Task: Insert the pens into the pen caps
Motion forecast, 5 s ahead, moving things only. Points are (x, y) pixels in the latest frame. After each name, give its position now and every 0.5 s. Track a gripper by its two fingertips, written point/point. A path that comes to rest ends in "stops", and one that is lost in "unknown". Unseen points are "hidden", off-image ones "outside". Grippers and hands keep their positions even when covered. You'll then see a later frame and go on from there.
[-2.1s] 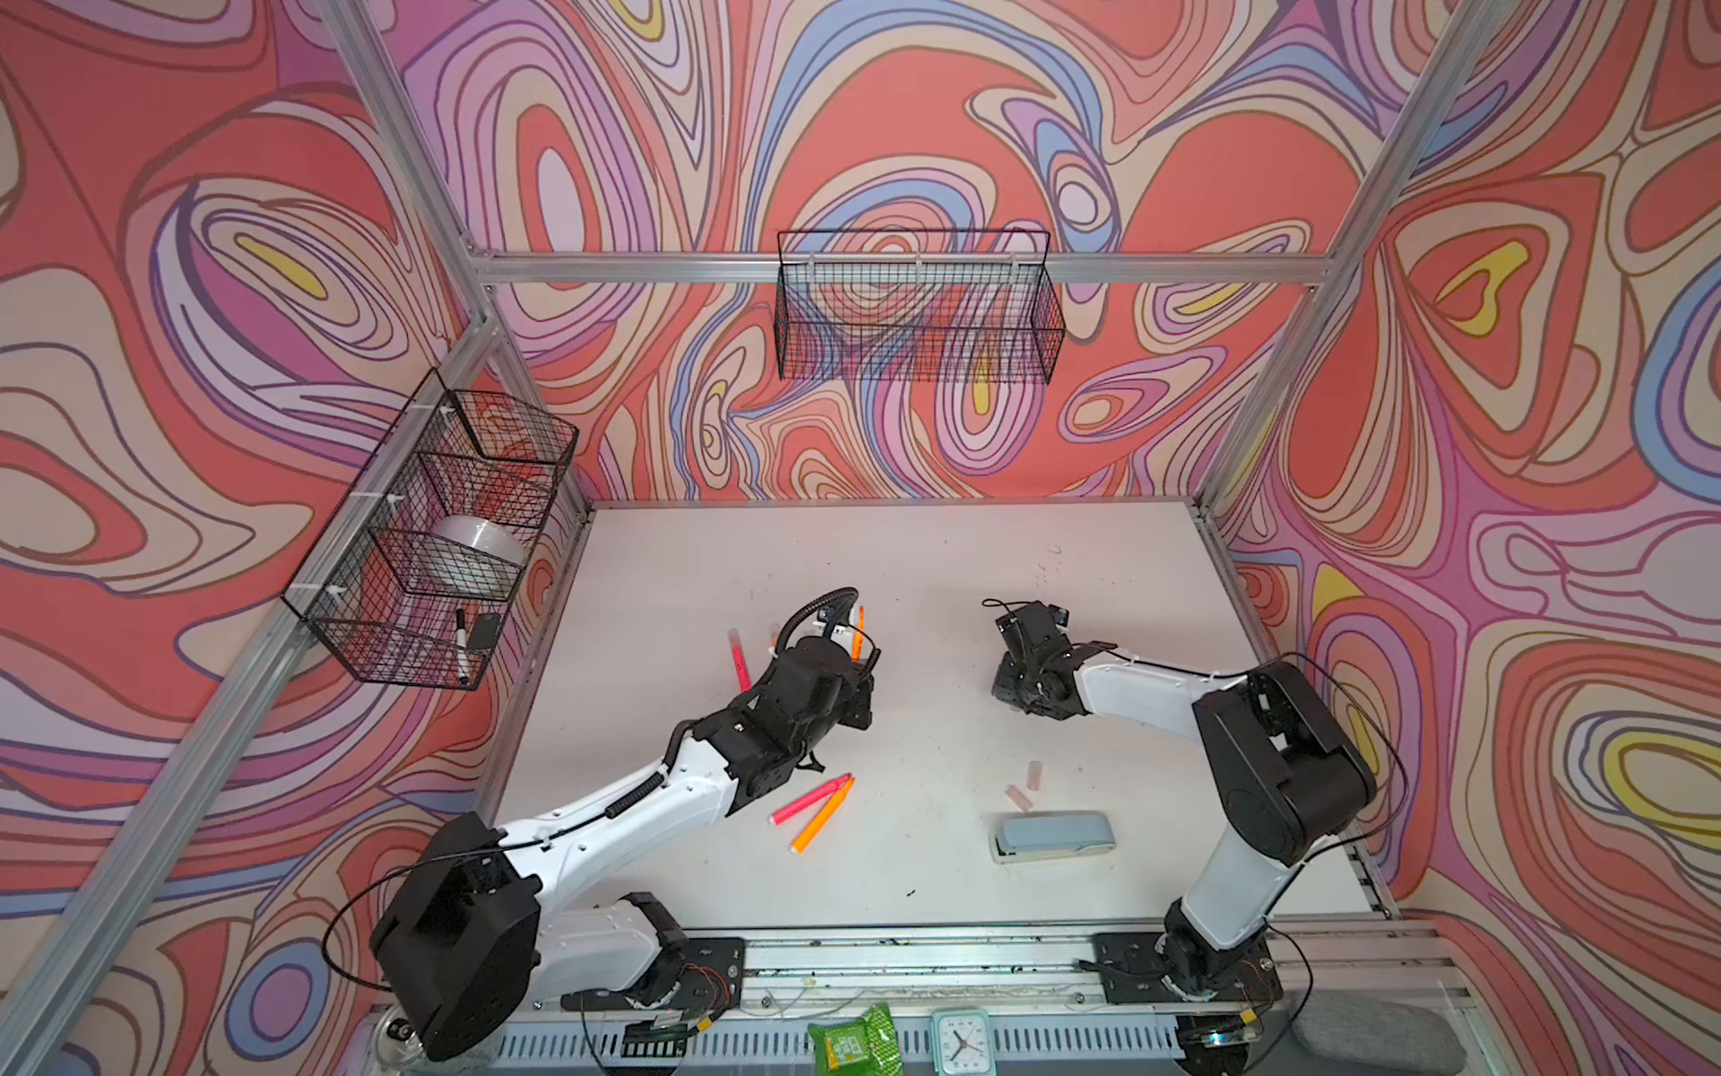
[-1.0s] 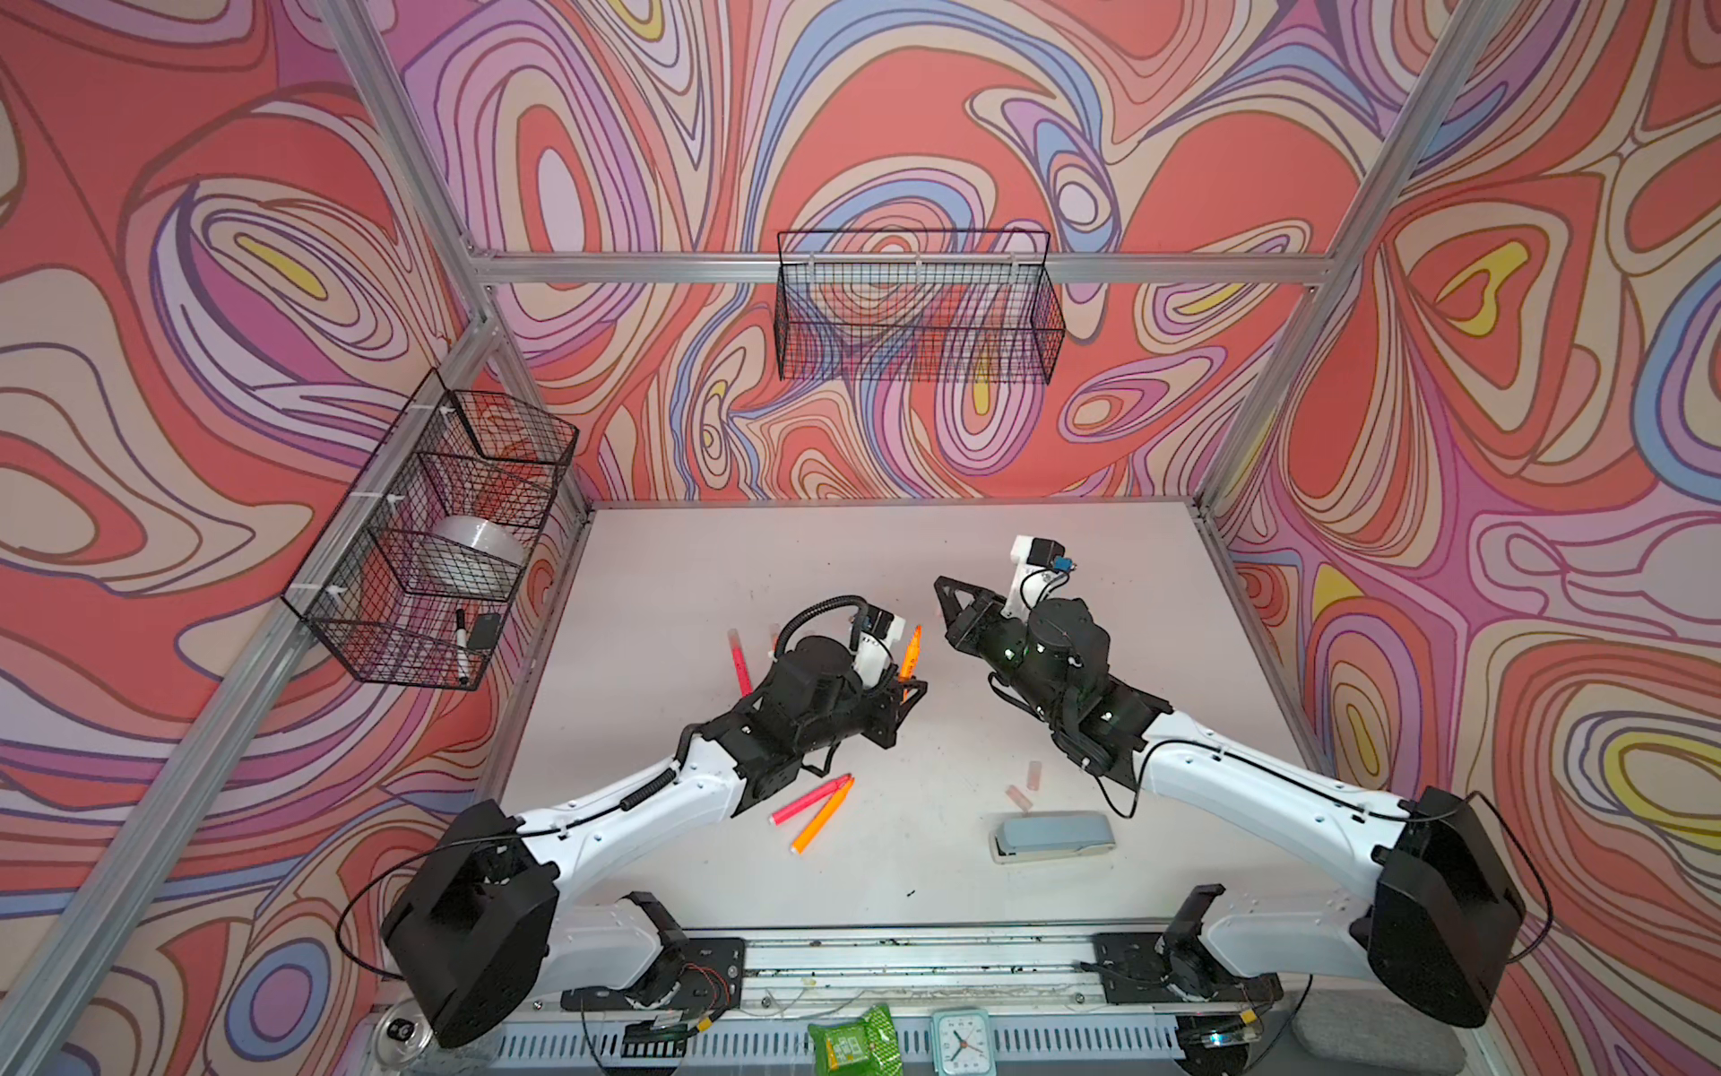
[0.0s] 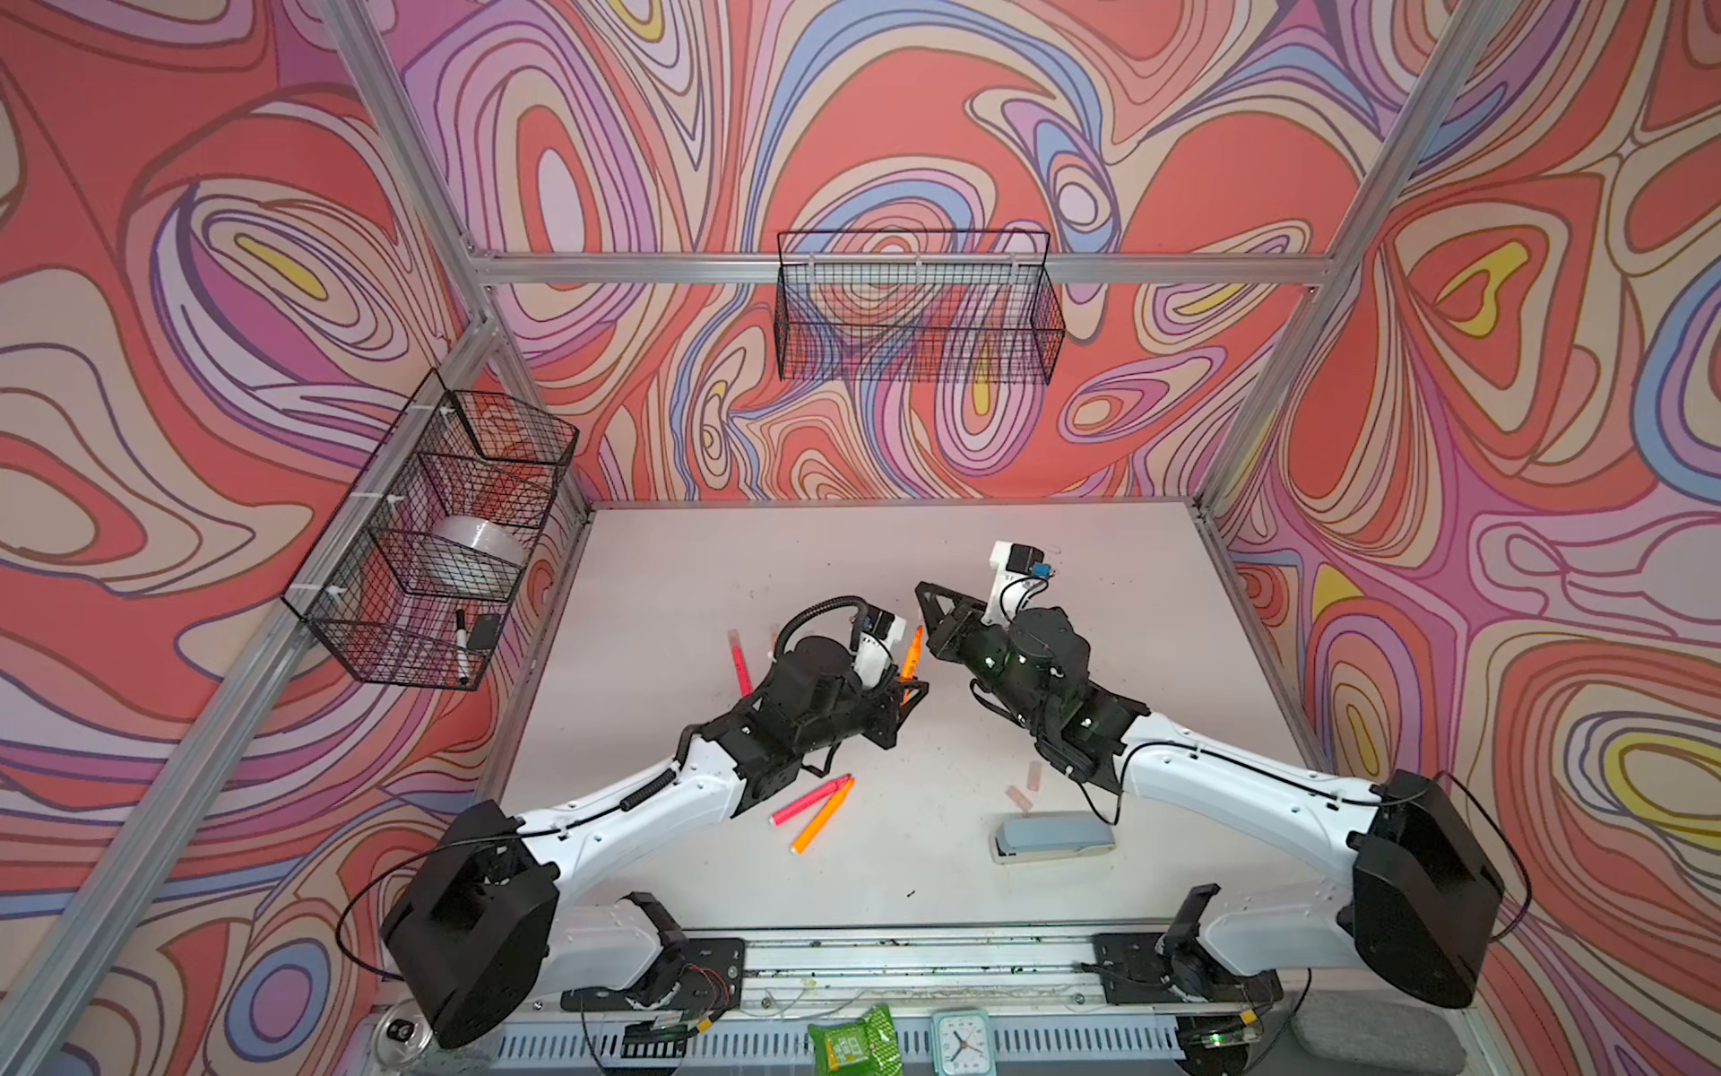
orange pen: (906, 664) (905, 666) (903, 670) (900, 682) (899, 681) (911, 702) (910, 700) (909, 699) (901, 710) (912, 702) (885, 691)
robot's left gripper: (920, 684)/(926, 688) (918, 684)/(925, 687) (915, 685)/(922, 688) (913, 692)/(920, 696) (911, 691)/(917, 696) (924, 699)/(930, 705) (922, 698)/(928, 704) (918, 699)/(925, 705) (917, 717)/(923, 723) (933, 708)/(937, 714) (895, 692)/(901, 699)
robot's right gripper: (920, 587)/(923, 588) (920, 594)/(924, 595) (914, 609)/(918, 610) (909, 637)/(918, 639) (948, 614)/(970, 618) (908, 617)/(927, 622) (905, 619)/(920, 622) (906, 621)/(910, 621) (897, 633)/(901, 633) (905, 616)/(907, 615) (886, 625)/(890, 626)

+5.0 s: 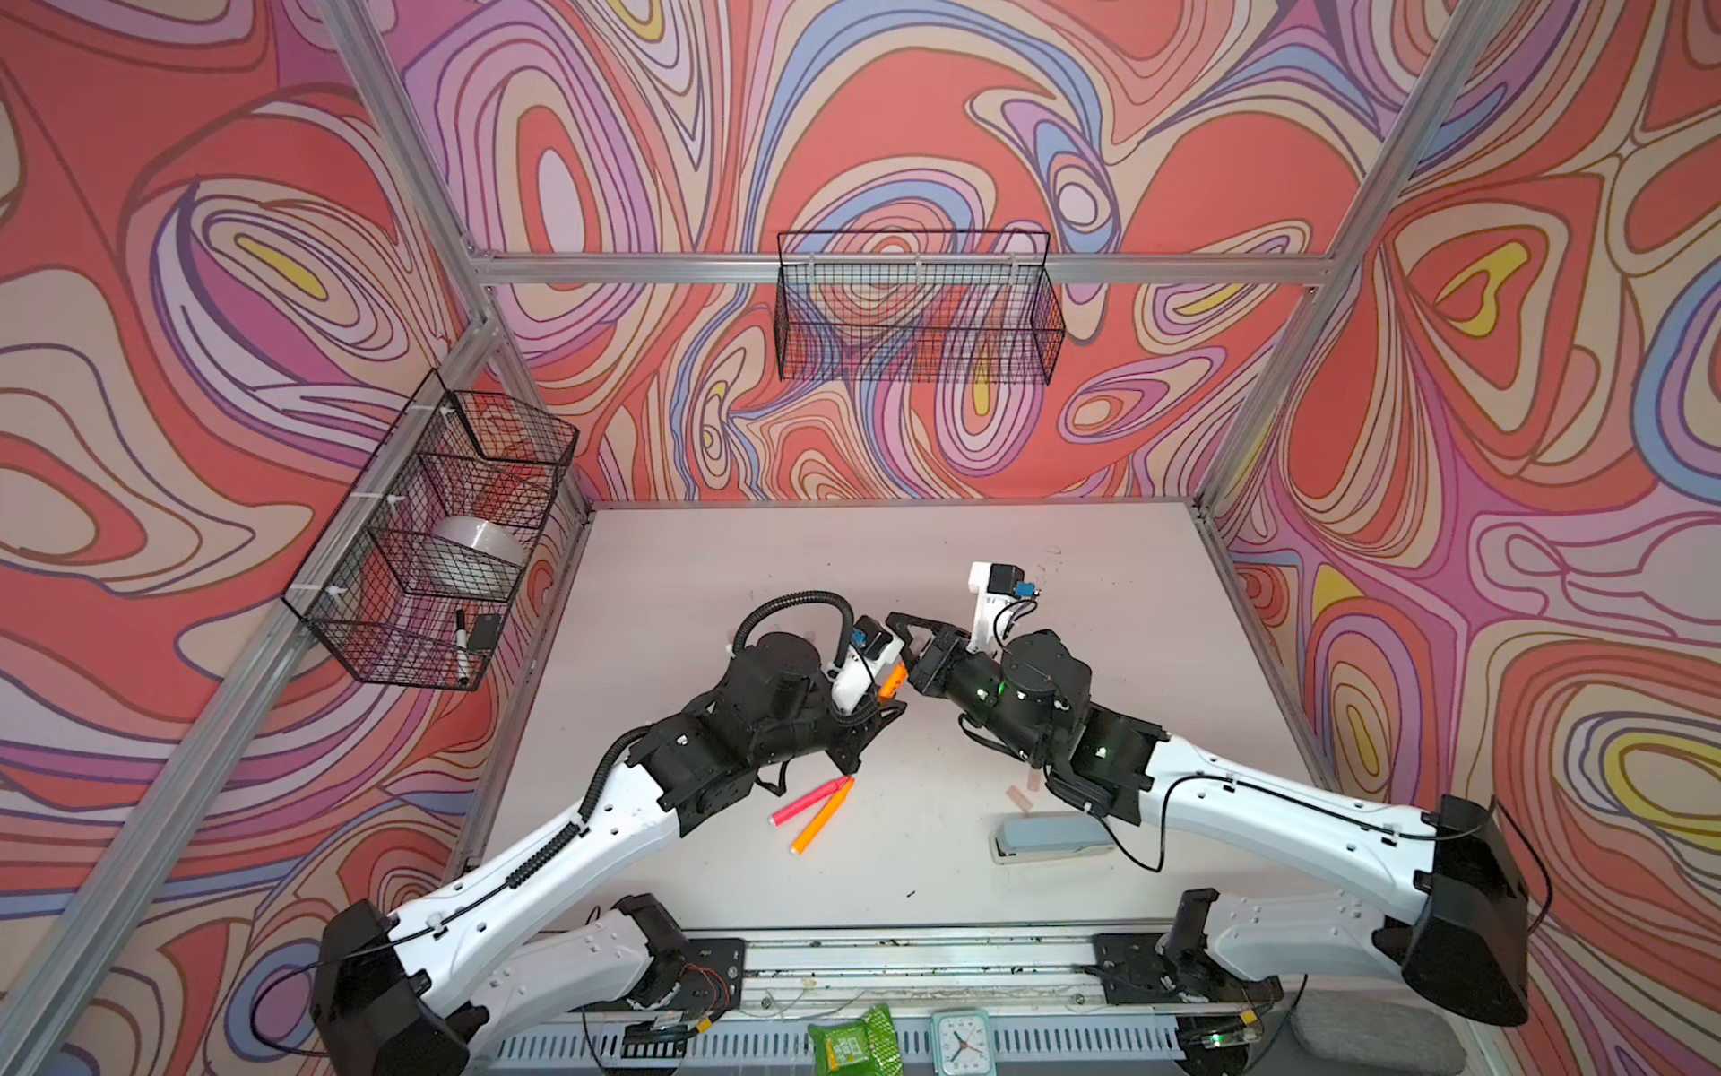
orange pen: (885, 691) (877, 705) (871, 716) hidden hidden hidden hidden hidden (820, 683) stops
translucent pen cap: (901, 664) (893, 678) (893, 691) hidden hidden hidden hidden hidden (826, 654) stops
robot's left gripper: (895, 692)/(901, 699) (889, 704)/(894, 710) (889, 716)/(894, 723) (847, 666)/(854, 669) (838, 682)/(846, 683) (831, 692)/(838, 693) (817, 688)/(838, 690) (837, 676)/(872, 684) (816, 792)/(851, 807) (810, 810)/(842, 822) (829, 823)/(843, 827)
robot's right gripper: (886, 625)/(890, 626) (879, 636)/(882, 637) (881, 645)/(884, 645) (883, 703)/(920, 701) (953, 713)/(996, 717) (958, 719)/(1002, 725) (960, 717)/(1003, 726) (959, 716)/(1001, 726) (960, 713)/(1001, 723) (970, 721)/(1012, 731) (972, 723)/(1013, 733)

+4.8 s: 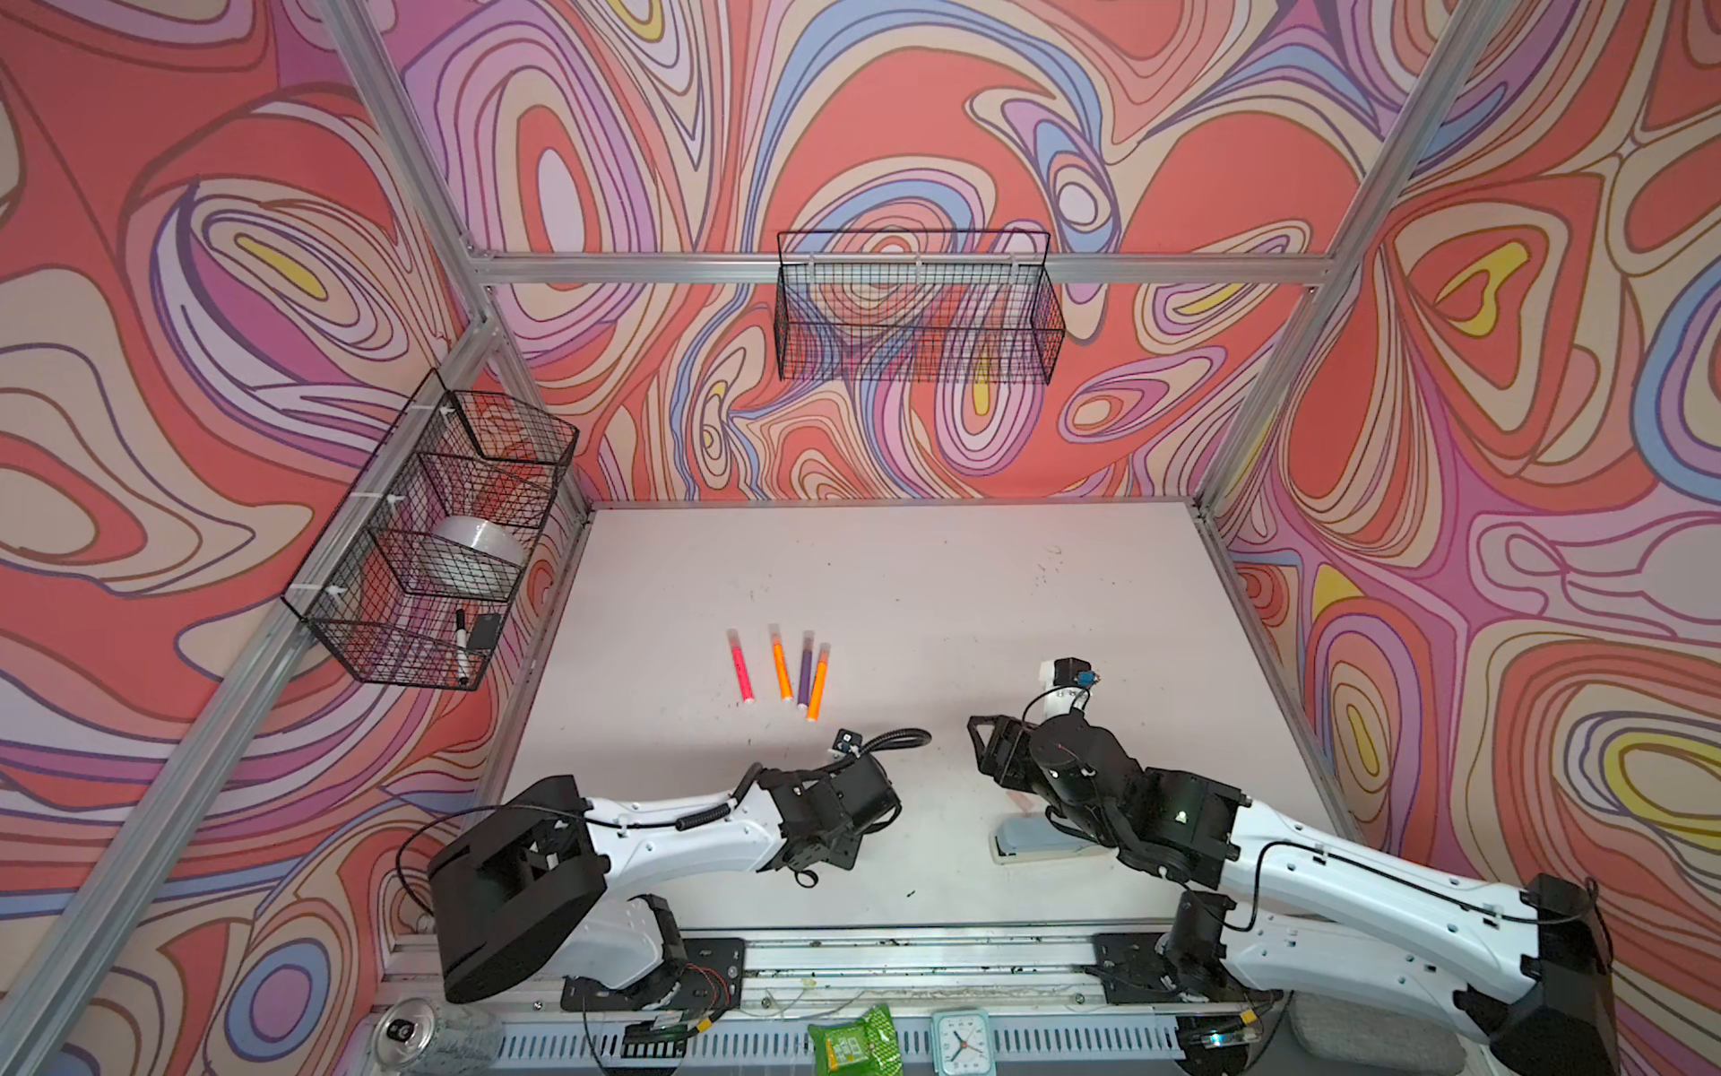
orange pen: hidden hidden hidden (907, 740) (918, 737) (920, 739) (920, 738) (885, 662) hidden hidden hidden
robot's left gripper: (818, 820)/(842, 829) (835, 823)/(840, 825) (891, 760)/(896, 762) (906, 757)/(910, 759) (916, 758)/(920, 760) (907, 757)/(930, 769) (917, 766)/(925, 770) (889, 687)/(897, 689) (841, 673)/(850, 675) (832, 654)/(841, 656) (829, 654)/(838, 656)
robot's right gripper: (971, 721)/(1013, 732) (974, 725)/(1014, 736) (935, 727)/(966, 736) (903, 732)/(927, 737) (906, 729)/(916, 732) (908, 727)/(913, 729) (905, 728)/(909, 729) (925, 708)/(954, 717) (1023, 726)/(1063, 744) (1002, 760)/(1046, 778) (986, 771)/(1031, 790)

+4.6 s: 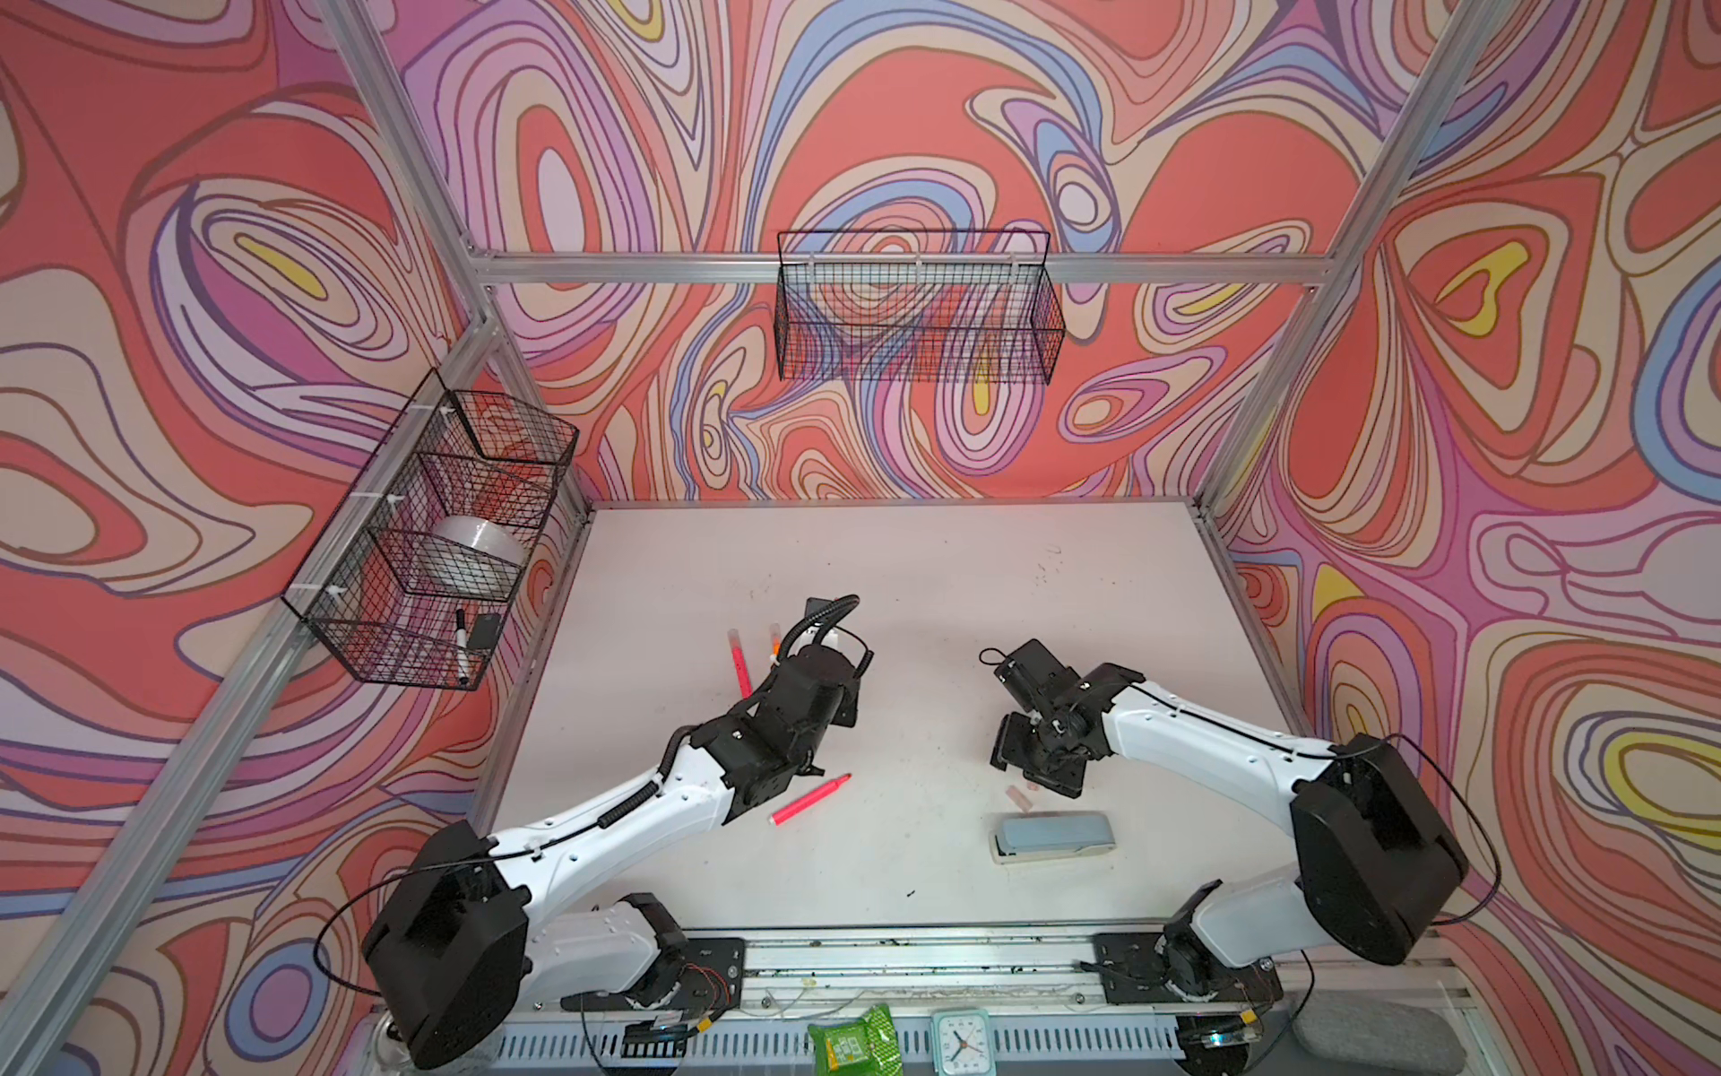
robot's right gripper: (998, 763)/(1042, 781) (979, 771)/(1024, 790) (942, 758)/(987, 775) (989, 792)/(1048, 809) (976, 800)/(1028, 817) (957, 782)/(1003, 794) (936, 761)/(977, 770) (960, 786)/(998, 789) (948, 790)/(985, 791) (928, 793)/(963, 792) (931, 787)/(957, 786)

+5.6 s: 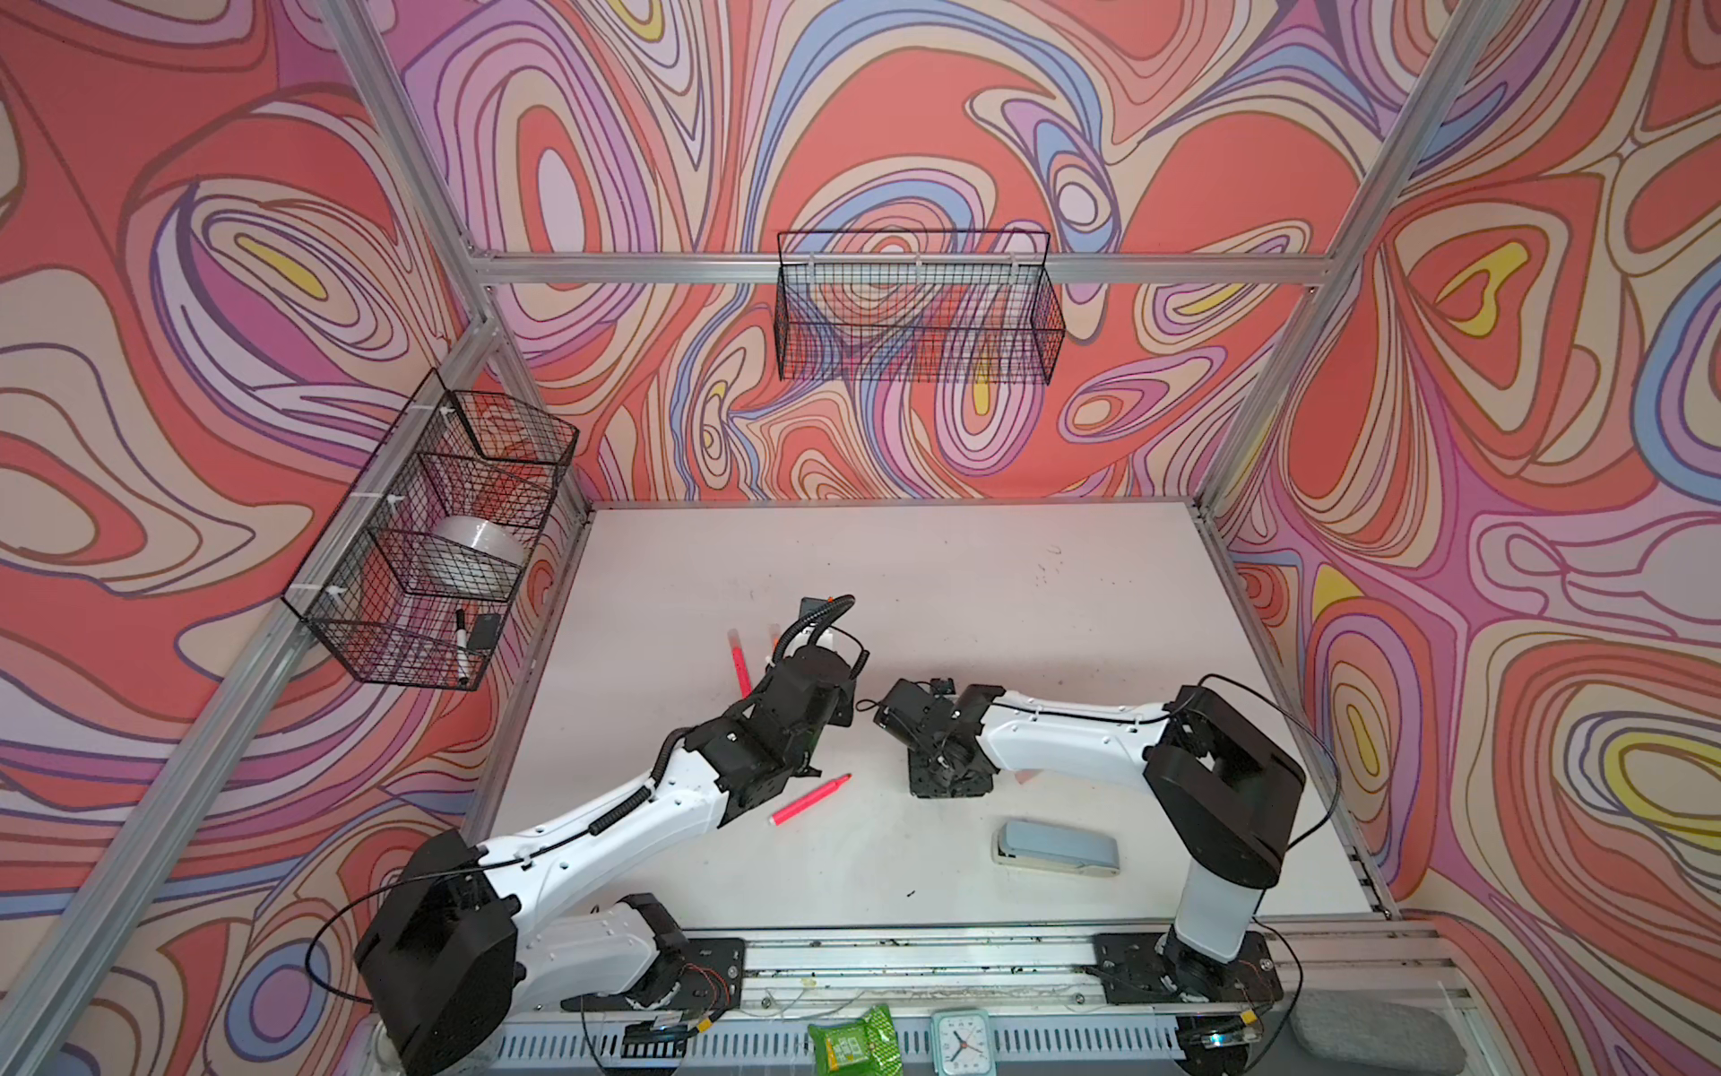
orange pen: hidden hidden hidden hidden (855, 651) (892, 668) stops
robot's left gripper: (826, 653)/(834, 655) (826, 653)/(834, 655) (827, 654)/(835, 655) (828, 654)/(836, 656) (853, 665)/(861, 668) (909, 687)/(915, 691) stops
robot's right gripper: (929, 782)/(954, 781) (927, 775)/(950, 775) (927, 764)/(940, 765) (947, 765)/(953, 765) (983, 640)/(988, 642) (952, 567)/(956, 569) (924, 567)/(928, 568) (905, 593)/(908, 593) stops

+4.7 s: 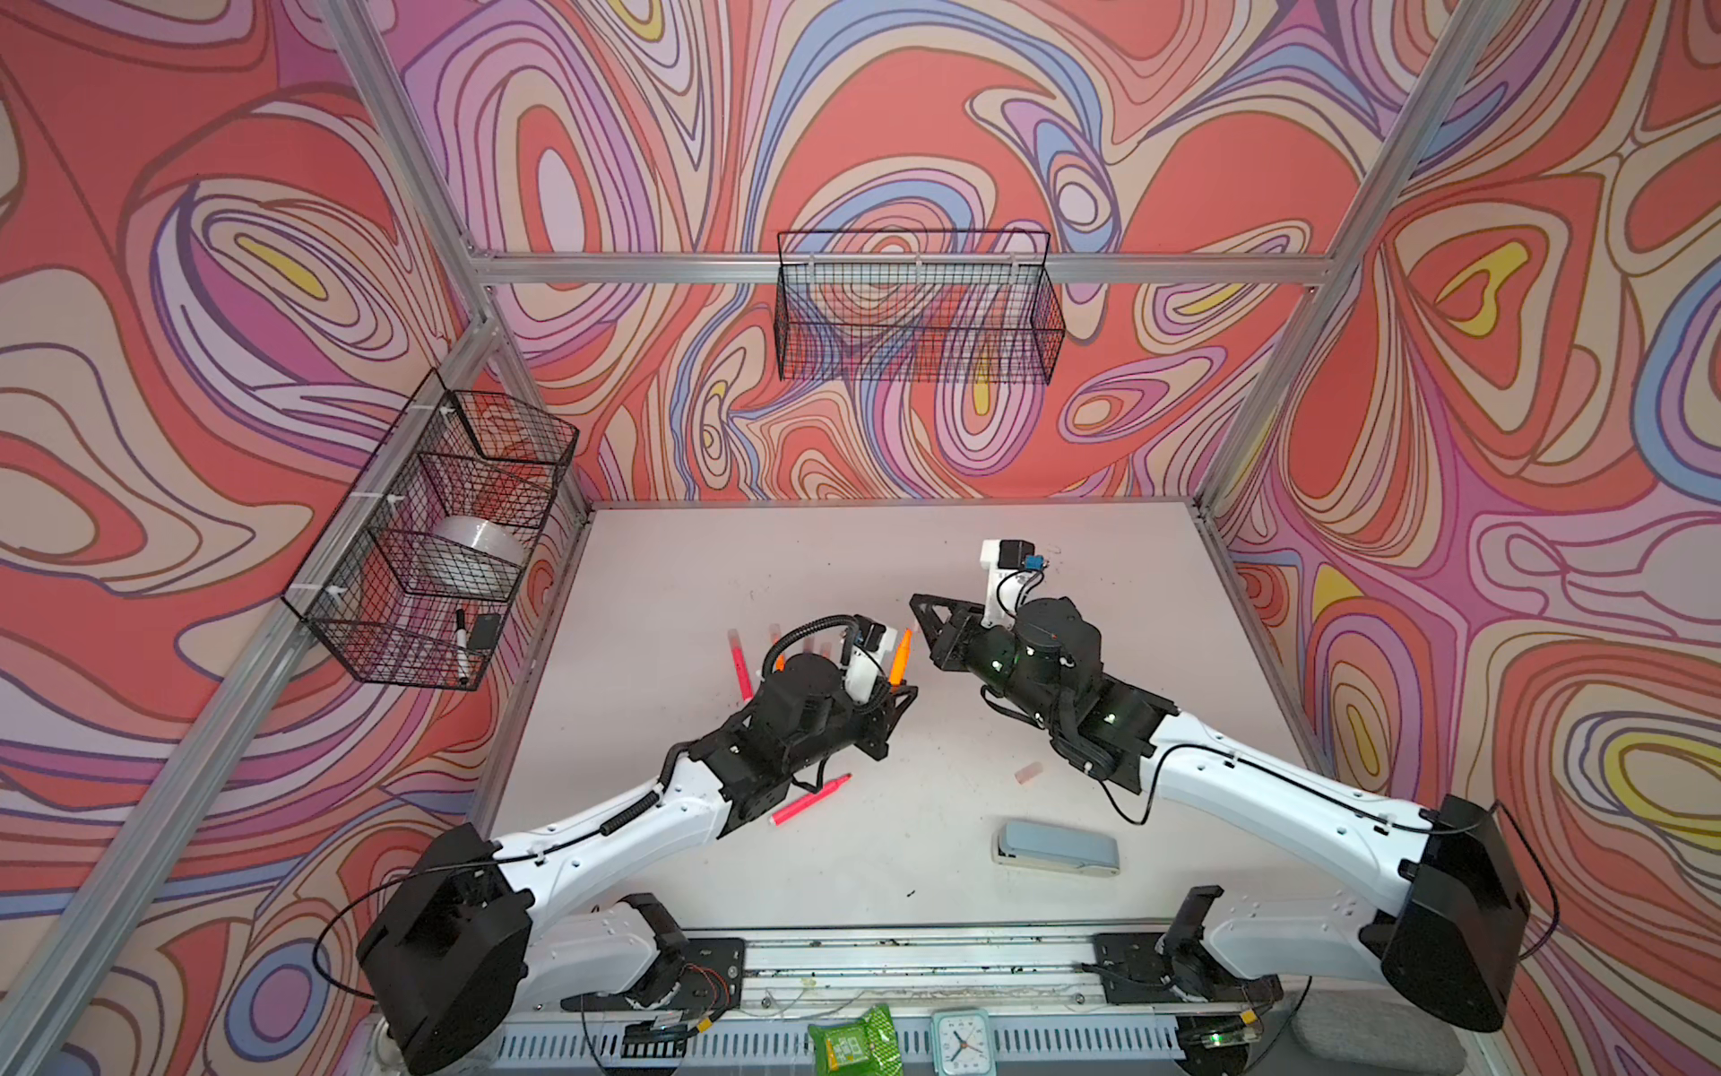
robot's right gripper: (913, 599)/(918, 600) (910, 603)/(915, 604) (916, 599)/(921, 600) (917, 596)/(922, 597) (914, 597)/(918, 598) (906, 606)/(910, 607) (904, 616)/(909, 617) (887, 648)/(917, 649) (912, 621)/(937, 624) (892, 600)/(911, 603) (894, 601)/(899, 602)

